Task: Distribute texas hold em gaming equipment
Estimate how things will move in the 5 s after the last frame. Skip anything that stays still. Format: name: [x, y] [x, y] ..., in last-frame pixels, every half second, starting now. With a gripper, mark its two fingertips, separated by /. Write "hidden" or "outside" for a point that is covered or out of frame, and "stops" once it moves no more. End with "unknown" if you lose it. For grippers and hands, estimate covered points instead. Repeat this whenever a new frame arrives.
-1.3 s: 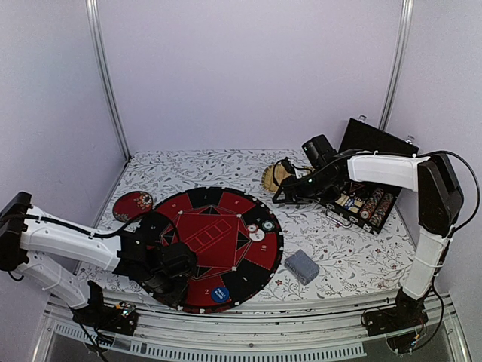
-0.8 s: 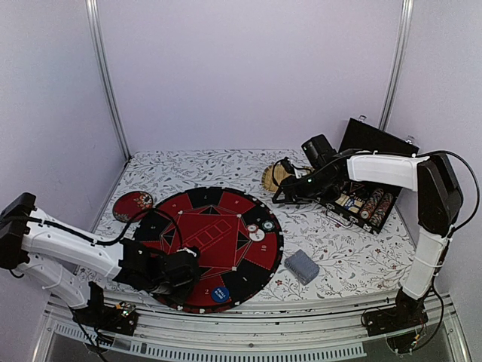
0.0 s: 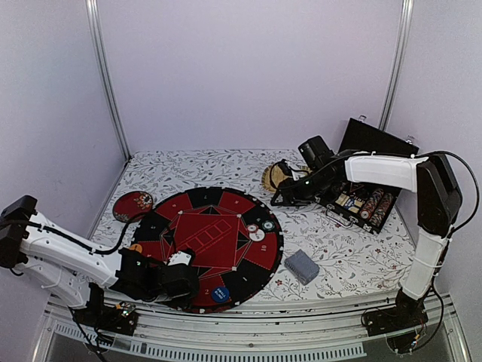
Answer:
robot's left gripper: [177, 286]/[196, 294] [169, 284]/[198, 298] [178, 261]/[203, 279] [172, 221]/[199, 236] [166, 222]/[193, 237] [164, 223]/[191, 238] [163, 222]/[190, 236] [152, 217]/[181, 227] [150, 215]/[179, 224] [145, 215]/[174, 223] [145, 215]/[173, 222]
robot's right gripper: [271, 204]/[283, 205] [262, 211]/[274, 210] [262, 213]/[276, 211] [244, 219]/[264, 209] [246, 231]/[259, 223] [248, 230]/[256, 224] [243, 223]/[252, 217] [228, 281]/[233, 270] [217, 303]/[220, 291] [191, 306]/[193, 293] [213, 296]/[216, 284]

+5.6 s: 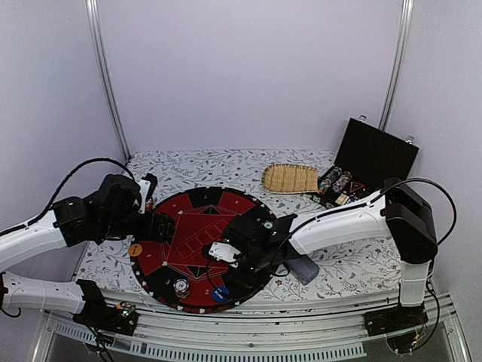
green and white poker chips: [268, 225] [268, 225] [268, 225] hidden hidden hidden hidden hidden [235, 299] [233, 305] [233, 305]
robot's right gripper: [228, 283]/[233, 270] [228, 261]/[241, 239] [258, 219]/[276, 209] [261, 226]/[273, 220] [269, 237]/[280, 231] [265, 252]/[275, 246] [250, 281]/[261, 271] [253, 284]/[263, 274] [248, 284]/[255, 274] [232, 283]/[238, 274] [231, 300]/[239, 285]

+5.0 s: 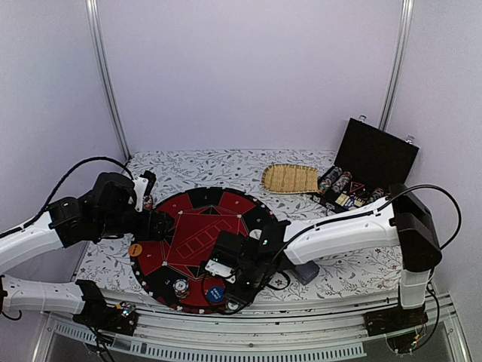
robot's left gripper: [145, 212]/[173, 221] [146, 210]/[173, 219] [150, 204]/[177, 215] [154, 204]/[180, 216] stops
robot's right gripper: [231, 300]/[239, 285] [294, 195]/[310, 185] [329, 181]/[344, 171] [332, 186]/[344, 175] [333, 186]/[343, 177] [329, 187]/[338, 179] [331, 189]/[342, 178] [336, 184]/[349, 173] [335, 190]/[346, 180] [331, 192]/[342, 182] [333, 185]/[347, 174]

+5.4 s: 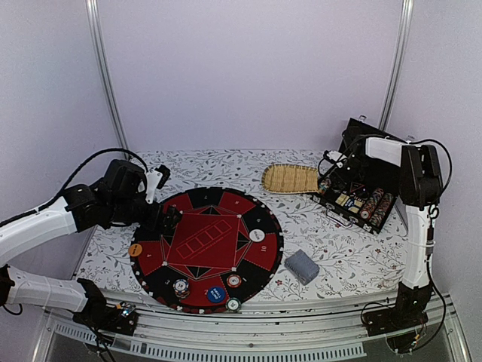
robot's right gripper: [332, 188]/[344, 178] [327, 191]/[338, 181] [323, 189]/[336, 178] [323, 188]/[334, 177] [319, 192]/[329, 181] [322, 187]/[329, 180] [320, 186]/[329, 178] [318, 190]/[327, 179] [322, 185]/[330, 177] [323, 183]/[334, 174] [319, 186]/[330, 175]

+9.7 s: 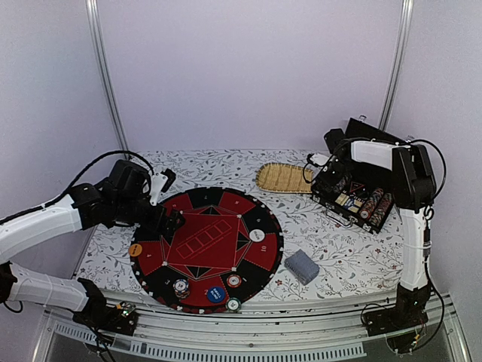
small stack of red poker chips: hidden hidden hidden hidden hidden hidden hidden hidden hidden [319, 146] [262, 186]
robot's left gripper: [160, 208]/[184, 221] [161, 209]/[185, 223] [160, 209]/[184, 222] [160, 209]/[184, 222] [162, 211]/[185, 224] [163, 212]/[186, 226] [163, 212]/[186, 225] [162, 211]/[186, 225] [162, 210]/[185, 223] [162, 182]/[182, 197] [216, 180]/[232, 211]
robot's right gripper: [319, 190]/[330, 178] [318, 190]/[329, 178] [317, 189]/[331, 175] [316, 191]/[331, 175] [317, 192]/[330, 178] [317, 192]/[328, 179] [316, 192]/[326, 180] [316, 194]/[325, 185] [316, 190]/[324, 184] [320, 146]/[329, 145] [241, 194]/[246, 197]

